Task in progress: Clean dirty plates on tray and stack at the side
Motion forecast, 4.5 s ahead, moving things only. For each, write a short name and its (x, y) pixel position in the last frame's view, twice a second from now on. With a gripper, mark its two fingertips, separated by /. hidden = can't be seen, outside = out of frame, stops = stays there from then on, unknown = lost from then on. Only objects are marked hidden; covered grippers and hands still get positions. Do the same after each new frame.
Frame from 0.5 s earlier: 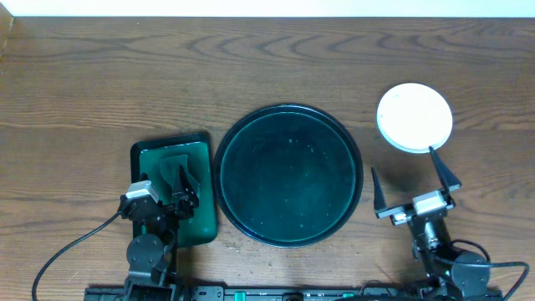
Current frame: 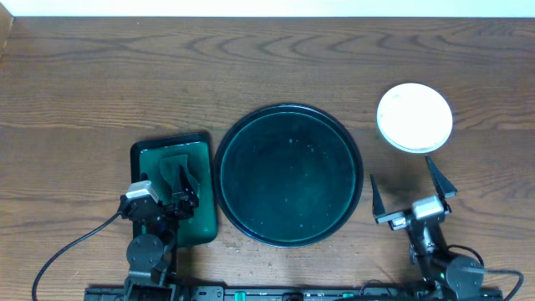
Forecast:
robot's right gripper: (373, 174)/(423, 157) (384, 175)/(429, 167) stops

